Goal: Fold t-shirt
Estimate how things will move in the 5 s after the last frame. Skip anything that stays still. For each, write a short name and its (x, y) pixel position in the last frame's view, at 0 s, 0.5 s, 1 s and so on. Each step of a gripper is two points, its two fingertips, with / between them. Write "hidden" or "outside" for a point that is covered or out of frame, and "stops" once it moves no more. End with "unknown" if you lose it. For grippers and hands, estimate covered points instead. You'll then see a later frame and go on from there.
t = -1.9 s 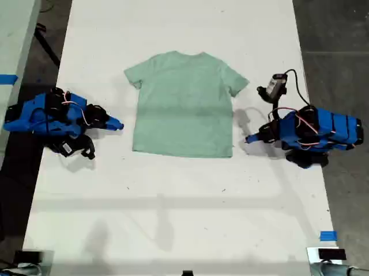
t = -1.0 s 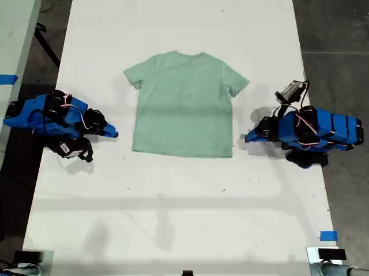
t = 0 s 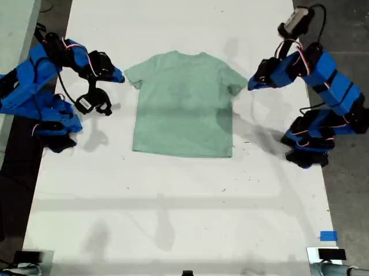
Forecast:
robot's left gripper: (122, 82)/(122, 81) (122, 64)/(128, 63) (125, 62)/(139, 60) (128, 65)/(142, 64) (127, 64)/(141, 62) (126, 66)/(140, 64) (126, 67)/(140, 65) (126, 66)/(140, 65) (127, 68)/(141, 66) (135, 72)/(149, 71) (131, 73)/(132, 73)
robot's right gripper: (251, 87)/(250, 87) (258, 70)/(249, 66) (264, 68)/(247, 63) (258, 76)/(242, 73) (249, 83)/(244, 82) (247, 66)/(246, 66) (209, 69)/(209, 68) (200, 79)/(190, 75) (228, 65)/(217, 61) (230, 81)/(220, 79) (237, 89)/(227, 86)

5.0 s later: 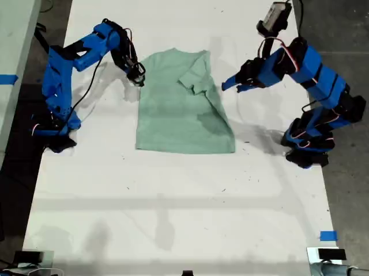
mint green t-shirt: (179, 103) (166, 94) (167, 96) (168, 97) (168, 97) (168, 97) (168, 97) (168, 97) (171, 96) (169, 96) (168, 95)
robot's left gripper: (131, 73)/(132, 73) (123, 46)/(123, 46) (143, 50)/(144, 49) (166, 62)/(166, 62) (169, 53)/(180, 50) (140, 68)/(153, 68) (127, 90)/(139, 91) (129, 93)/(141, 94) stops
robot's right gripper: (237, 89)/(227, 86) (242, 92)/(232, 88) (246, 95)/(236, 92) (250, 107)/(241, 103) (249, 112)/(240, 109) (238, 110)/(226, 109) (231, 110)/(215, 112) (222, 115)/(210, 118) (218, 116)/(217, 116) (211, 110)/(210, 110) (193, 121)/(192, 121)

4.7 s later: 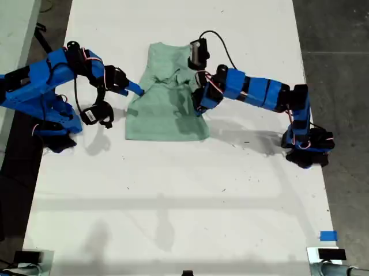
robot's left gripper: (129, 95)/(140, 95) (129, 96)/(140, 96) (128, 97)/(139, 98) (127, 101)/(138, 101) (128, 102)/(139, 103) (128, 104)/(139, 104) (123, 114)/(135, 114) (123, 113)/(135, 113) (120, 114)/(120, 114) (125, 106)/(126, 106) (149, 116)/(150, 116)
robot's right gripper: (199, 113)/(198, 113) (190, 123)/(189, 123) (187, 116)/(185, 116) (198, 97)/(186, 97) (195, 104)/(186, 104) (200, 102)/(192, 102) (215, 93)/(206, 93) (220, 93)/(212, 93) (222, 94)/(214, 94) stops

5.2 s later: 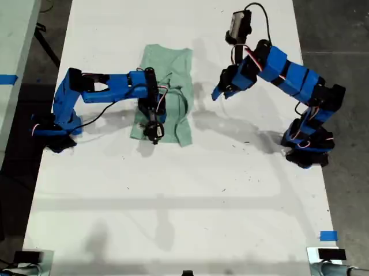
mint green t-shirt: (164, 95) (164, 95) (164, 95) (164, 95) (165, 98) (166, 109) (168, 121) (166, 128) (166, 120) (167, 110) (167, 106)
robot's left gripper: (153, 119)/(160, 121) (142, 99)/(157, 102) (124, 118)/(139, 122) (129, 123)/(143, 128) (130, 127)/(144, 132) (132, 131)/(132, 131) (142, 152)/(142, 153) (142, 169)/(142, 170) (151, 143)/(152, 143) (151, 98)/(152, 98) (150, 88)/(152, 88)
robot's right gripper: (225, 96)/(217, 96) (224, 99)/(216, 99) (219, 118)/(207, 119) (203, 128)/(191, 129) (193, 136)/(182, 137) (190, 139)/(189, 139) (200, 152)/(199, 152) (195, 170)/(194, 170) (181, 131)/(180, 131) (178, 99)/(177, 99) (182, 91)/(181, 91)

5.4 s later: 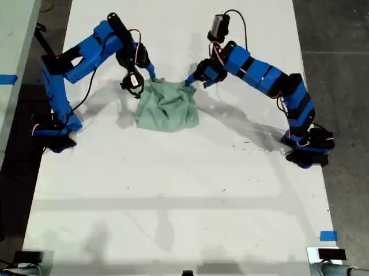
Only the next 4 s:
mint green t-shirt: (167, 106) (167, 106) (168, 105) (168, 104) (167, 100) (167, 97) (169, 95) stops
robot's left gripper: (141, 77)/(151, 77) (114, 74)/(122, 74) (114, 115)/(115, 115) (116, 126)/(116, 126) (117, 124)/(117, 124) stops
robot's right gripper: (203, 86)/(190, 83) (237, 79)/(227, 77) (237, 120)/(236, 119) (186, 121)/(186, 121) (173, 118)/(173, 118) (175, 75)/(175, 75) (182, 69)/(182, 69) (198, 66)/(198, 66) (237, 72)/(237, 72)

